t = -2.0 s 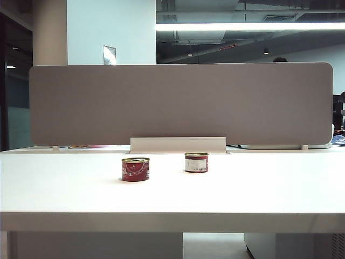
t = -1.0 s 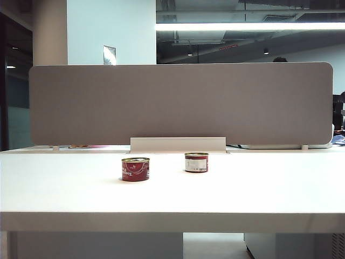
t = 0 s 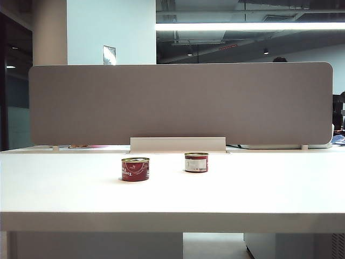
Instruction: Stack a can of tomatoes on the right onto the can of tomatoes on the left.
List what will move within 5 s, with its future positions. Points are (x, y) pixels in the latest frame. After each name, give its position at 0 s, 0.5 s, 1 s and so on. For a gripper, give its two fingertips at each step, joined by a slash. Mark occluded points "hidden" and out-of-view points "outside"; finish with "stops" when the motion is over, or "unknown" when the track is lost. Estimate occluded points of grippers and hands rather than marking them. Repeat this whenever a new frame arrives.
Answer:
red tomato can with white label: (196, 162) (196, 162) (196, 162) (196, 162) (196, 162) (196, 162) (196, 162) (195, 162) (183, 152) (150, 122) (138, 134)
robot's right gripper: outside (326, 59)/(327, 60) (269, 84)/(270, 84) (227, 108)/(239, 110) (185, 127)/(215, 130) (182, 157)/(213, 157) (180, 161)/(210, 161) (186, 161)/(205, 161) (184, 149)/(202, 149) (143, 117)/(161, 117) (121, 126)/(140, 125)

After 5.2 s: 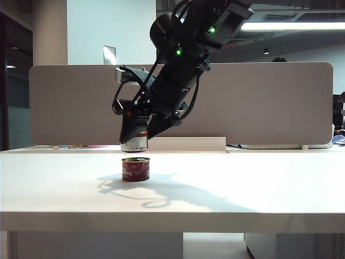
red tomato can with white label: (134, 141) (135, 149) stops
robot's right gripper: (123, 140)/(142, 138) (125, 148)/(144, 145) (124, 148)/(145, 145) (121, 148)/(147, 144) (128, 103)/(160, 101) (205, 62)/(206, 62) (265, 64)/(266, 64) (337, 44)/(338, 44) outside outside outside

